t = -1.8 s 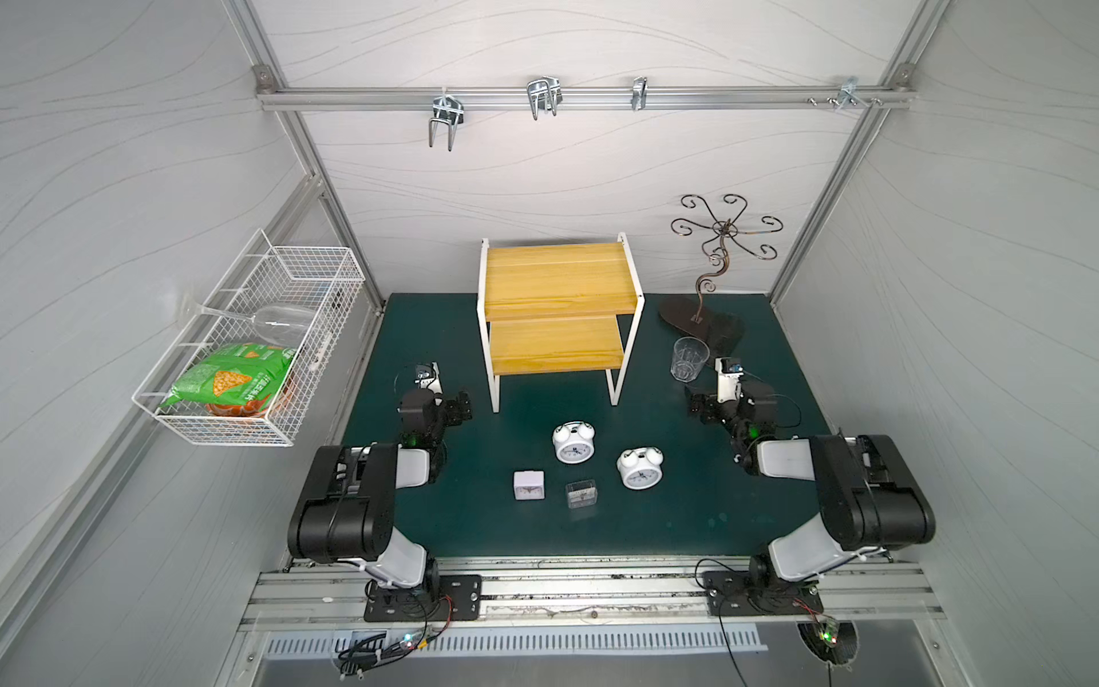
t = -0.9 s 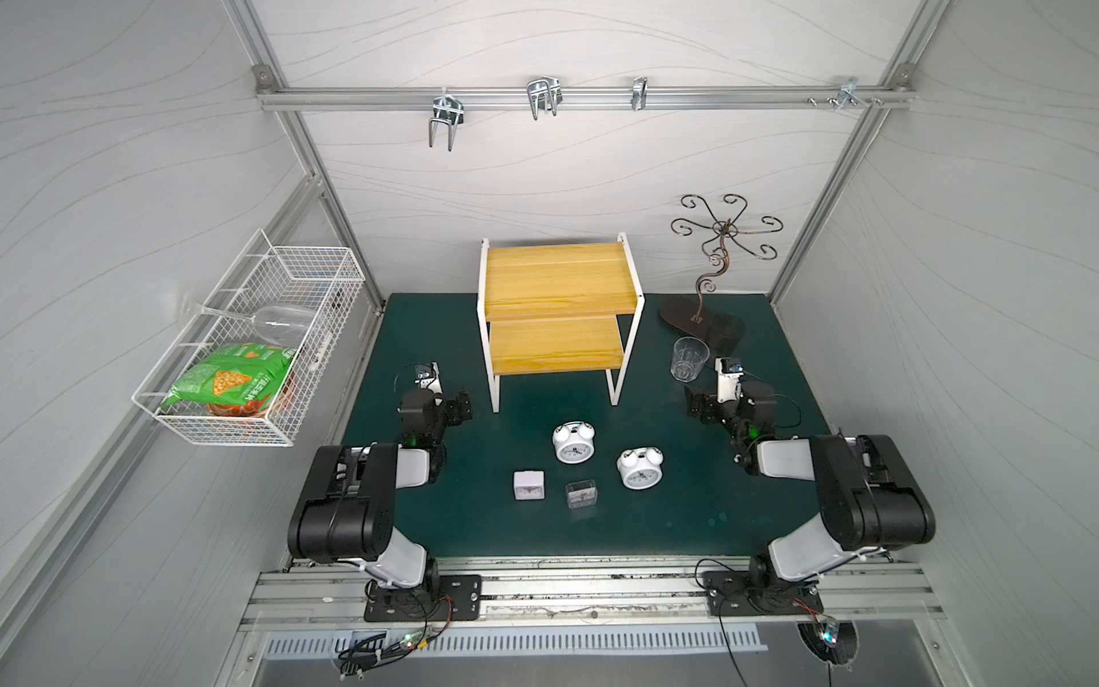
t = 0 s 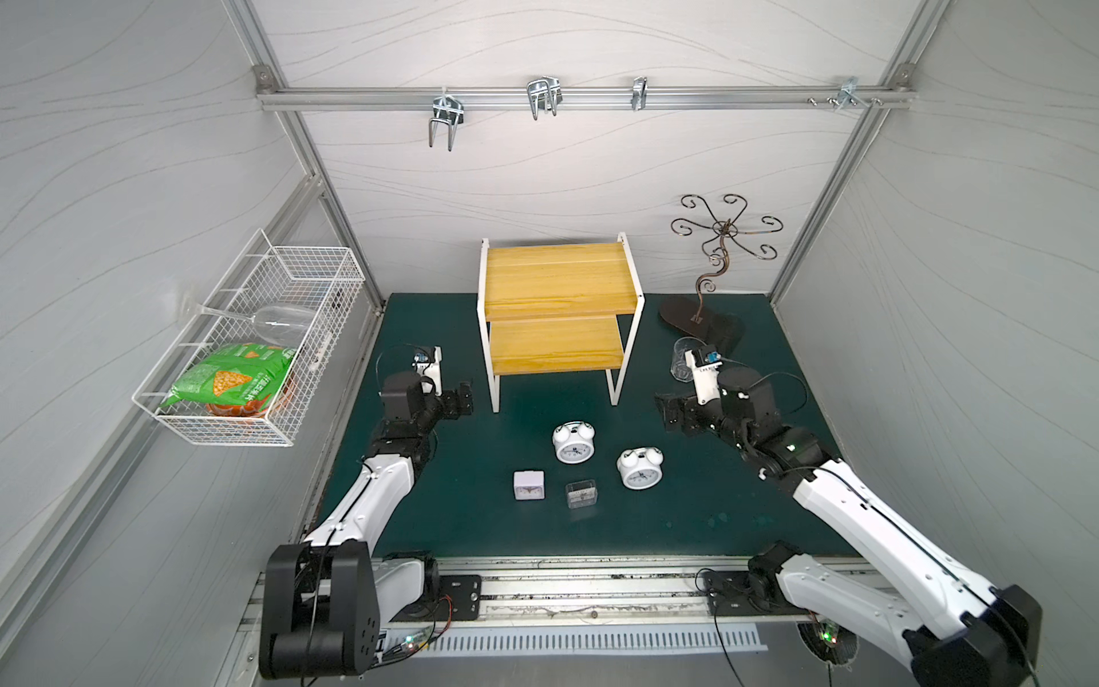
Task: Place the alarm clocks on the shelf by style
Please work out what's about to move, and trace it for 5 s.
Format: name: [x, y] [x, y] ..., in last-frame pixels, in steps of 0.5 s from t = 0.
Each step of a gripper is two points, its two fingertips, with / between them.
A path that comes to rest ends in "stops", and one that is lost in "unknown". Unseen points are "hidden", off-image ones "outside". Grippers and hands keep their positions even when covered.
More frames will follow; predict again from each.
left gripper: [472, 409]/[469, 388] [479, 421]/[484, 395] [482, 431]/[491, 405] [483, 435]/[493, 410] [483, 436]/[493, 410] [483, 436]/[493, 410] [483, 436]/[493, 410] [484, 437]/[494, 412] [484, 440]/[496, 415] [488, 454]/[505, 432] [490, 469]/[514, 449]
right gripper: [663, 424]/[656, 400] [651, 481]/[646, 453] [646, 509]/[643, 482] [639, 506]/[650, 487] [633, 490]/[659, 479] [629, 484]/[658, 474] [625, 482]/[657, 471] [622, 480]/[655, 471] [622, 478]/[652, 471] [623, 476]/[653, 469] [622, 465]/[651, 457]

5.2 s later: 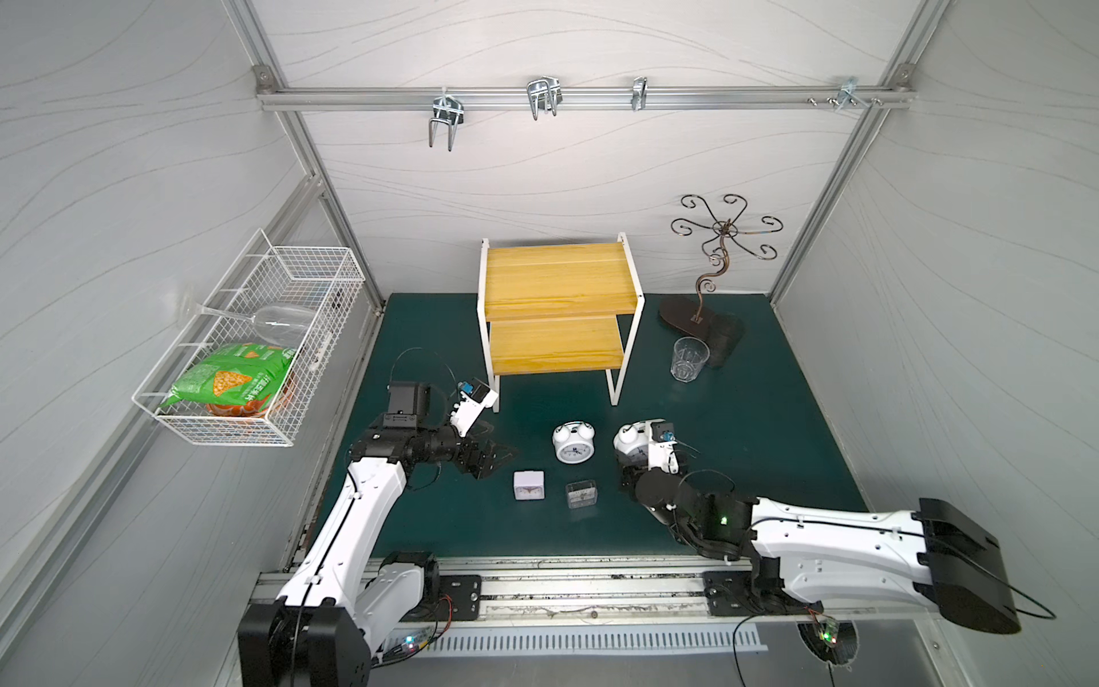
white twin-bell alarm clock: [635, 443] [611, 419] [574, 395] [546, 380] [531, 368] [526, 359] [520, 352] stops
right gripper: [620, 457]/[649, 448] [596, 435]/[625, 426] [556, 412]/[587, 404] [529, 400]/[560, 390] [515, 387]/[547, 378] [510, 376]/[542, 368] [505, 369]/[537, 360] [503, 365]/[536, 357] stops

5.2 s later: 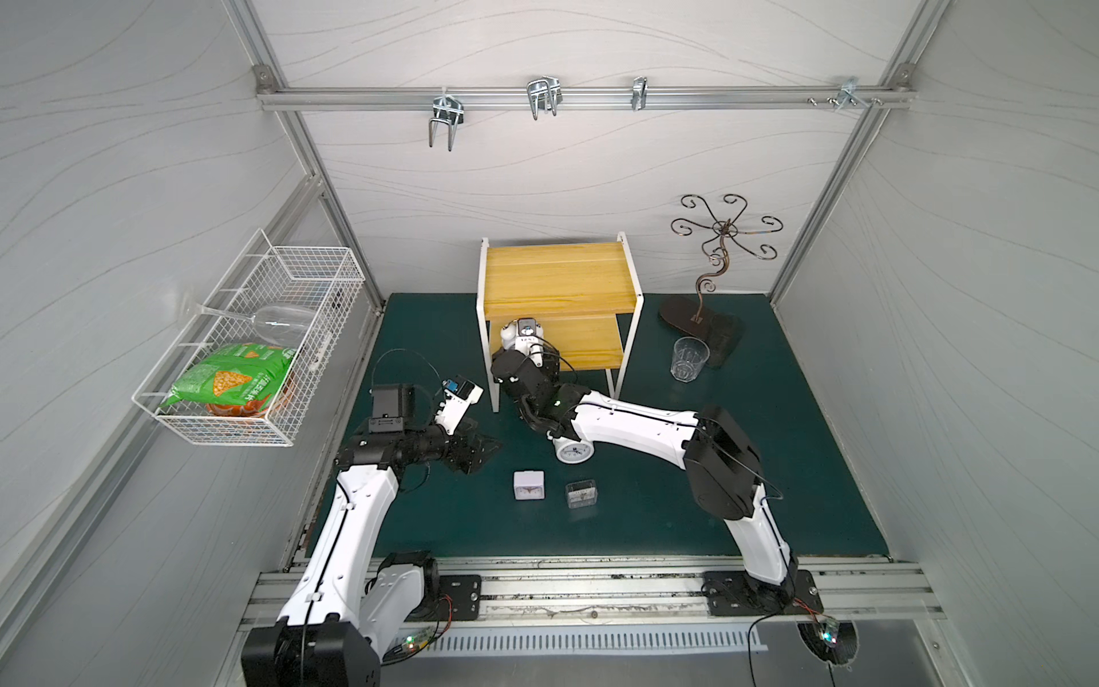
right gripper: [507, 357]/[539, 349] [507, 355]/[540, 347] [507, 352]/[540, 345] [503, 351]/[545, 346] [499, 355]/[548, 349] [496, 359]/[551, 352] [523, 379]/[576, 369] [559, 411]/[604, 396] [576, 441]/[615, 424] [558, 455]/[601, 440] [553, 457]/[598, 441]

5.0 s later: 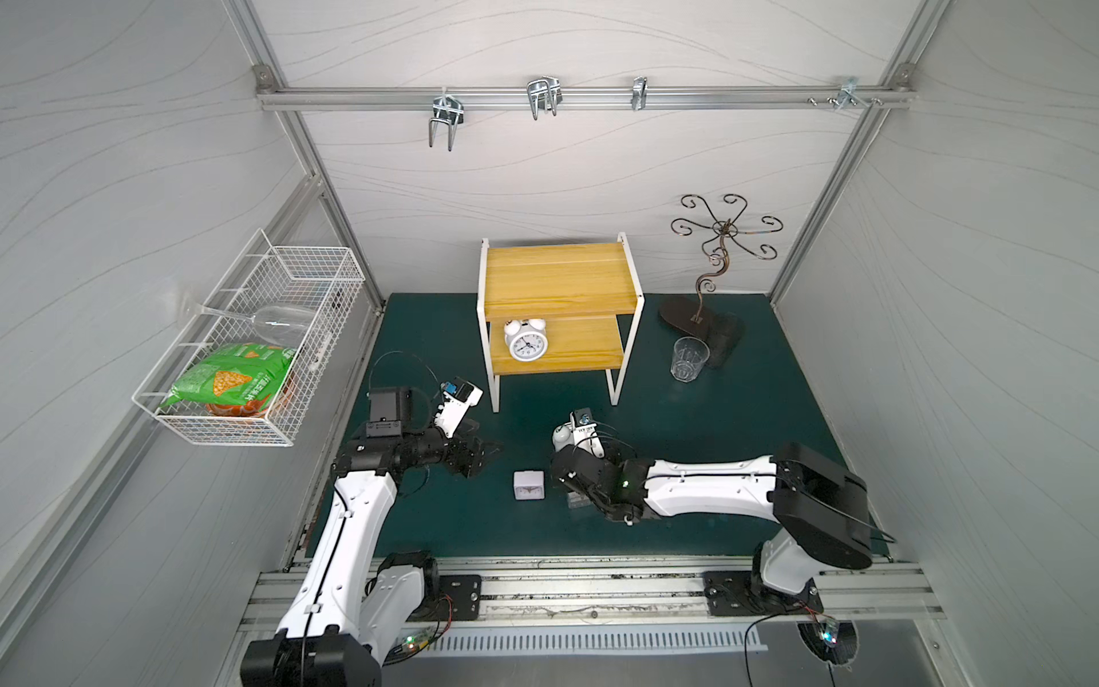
white twin-bell alarm clock: [574, 443] [574, 443] [574, 443] [574, 443] [575, 440] [587, 406] [585, 379] [582, 365] [581, 357] [580, 351] [579, 348]
right gripper: [553, 457]/[598, 441] [551, 455]/[595, 442] [552, 454]/[593, 444] [556, 455]/[589, 447] [558, 452]/[591, 443] [568, 420]/[603, 411] [565, 393]/[600, 384] [562, 379]/[598, 370] [561, 369]/[598, 362] [561, 363]/[598, 357] [560, 360]/[596, 353]

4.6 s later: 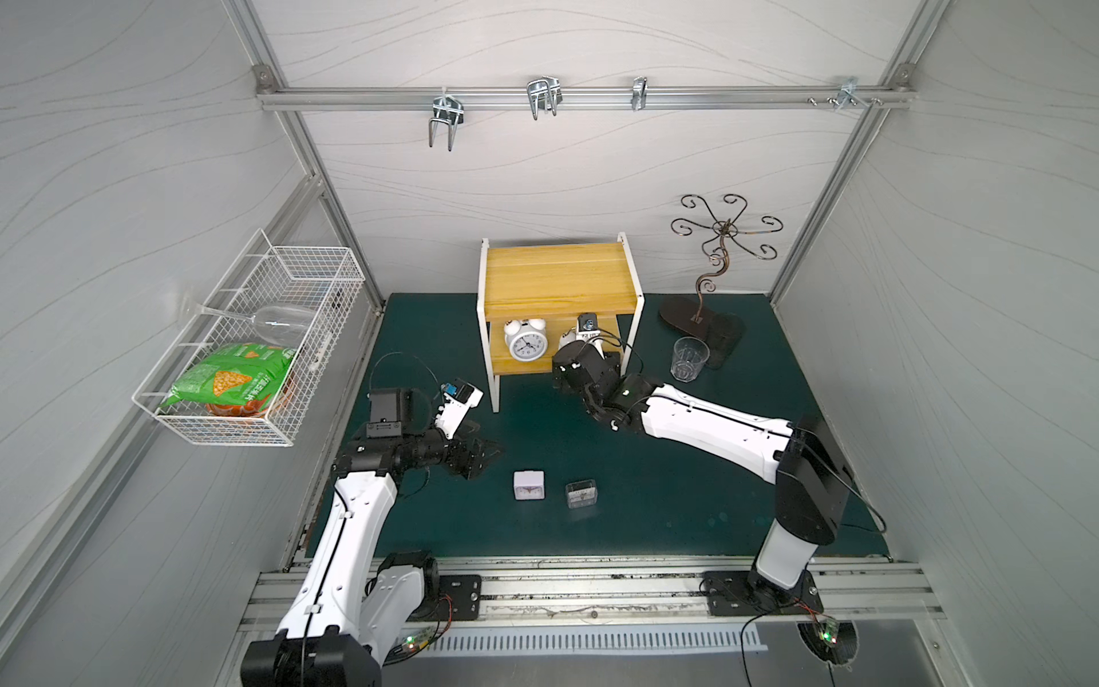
white twin-bell alarm clock: [580, 350] [579, 348] [579, 347] [579, 346] [579, 344] [579, 343] [579, 345] [580, 350] [601, 368] [601, 401] [581, 411]
left gripper: [476, 474]/[503, 450] [476, 475]/[503, 451] [476, 477]/[505, 452] [476, 477]/[505, 452] [476, 477]/[505, 452] [476, 477]/[505, 452] [476, 477]/[505, 452] [476, 477]/[505, 452] [477, 477]/[507, 453] [500, 473]/[528, 449] [524, 464]/[551, 440]
right gripper: [561, 362]/[598, 356] [560, 360]/[596, 353] [560, 359]/[596, 352] [560, 358]/[596, 351] [560, 357]/[596, 350] [560, 356]/[596, 349] [560, 356]/[596, 349] [560, 356]/[596, 350] [586, 385]/[584, 357] [587, 409]/[591, 386] [565, 415]/[571, 393]

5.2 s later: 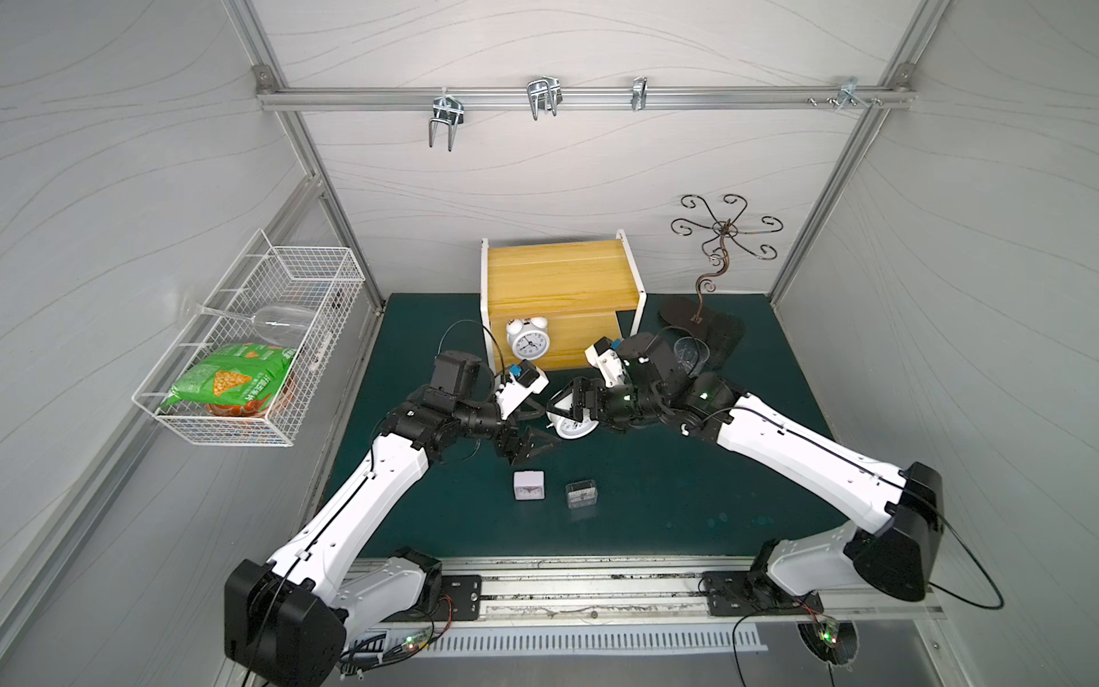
white twin-bell alarm clock: [572, 414] [568, 416] [568, 416] [568, 417] [567, 414] [567, 410] [568, 409] [578, 399] [594, 378] [586, 362] [586, 345]
left gripper: [534, 460]/[560, 436] [543, 452]/[565, 428] [553, 445]/[565, 428] [558, 441]/[565, 429] [558, 441]/[565, 429] [558, 441]/[565, 429] [556, 443]/[565, 428] [539, 457]/[564, 436] [519, 476]/[550, 455] [500, 467]/[532, 447] [500, 467]/[531, 447]
right gripper: [555, 416]/[561, 395] [549, 416]/[558, 397] [549, 416]/[558, 397] [549, 419]/[560, 393] [554, 421]/[572, 390] [549, 424]/[582, 399] [548, 420]/[583, 403] [560, 412]/[594, 400] [579, 393]/[610, 383] [568, 380]/[601, 369] [568, 364]/[601, 354]

